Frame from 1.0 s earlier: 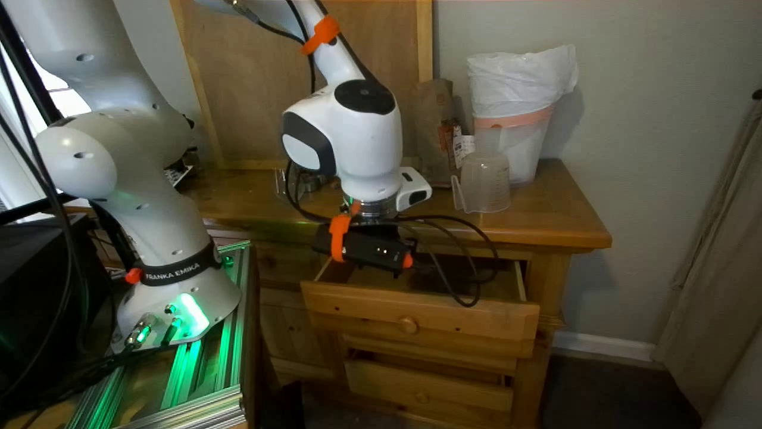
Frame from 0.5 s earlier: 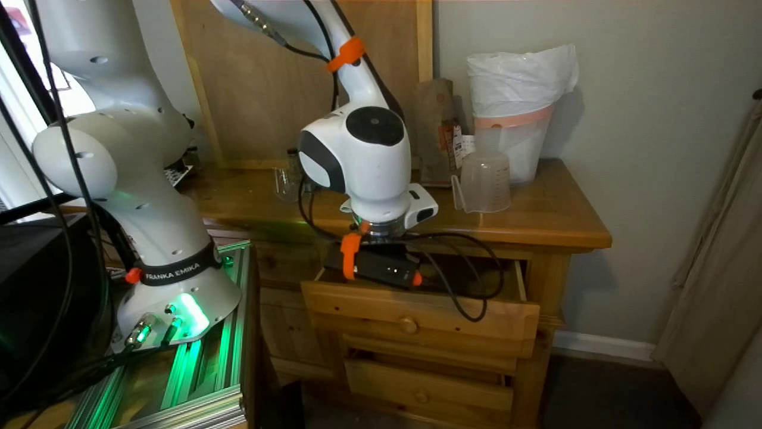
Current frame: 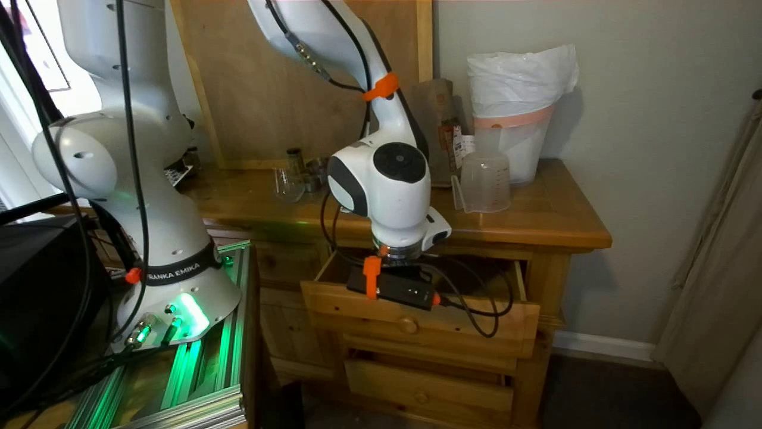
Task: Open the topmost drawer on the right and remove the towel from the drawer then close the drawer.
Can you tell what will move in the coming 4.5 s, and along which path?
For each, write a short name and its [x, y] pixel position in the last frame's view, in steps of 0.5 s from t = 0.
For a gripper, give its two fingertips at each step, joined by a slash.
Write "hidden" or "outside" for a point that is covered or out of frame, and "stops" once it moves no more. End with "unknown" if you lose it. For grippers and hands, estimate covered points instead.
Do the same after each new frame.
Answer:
wooden drawer: [420, 296] [421, 295] [422, 292] [424, 284] stops
gripper: [398, 297]/[398, 297] [403, 311]/[402, 311] [407, 307]/[406, 307] [417, 286]/[416, 286] [418, 277]/[418, 277] [421, 276]/[421, 276] [439, 287]/[426, 282] [437, 251]/[402, 243] [423, 190]/[383, 184] [410, 163]/[372, 156]

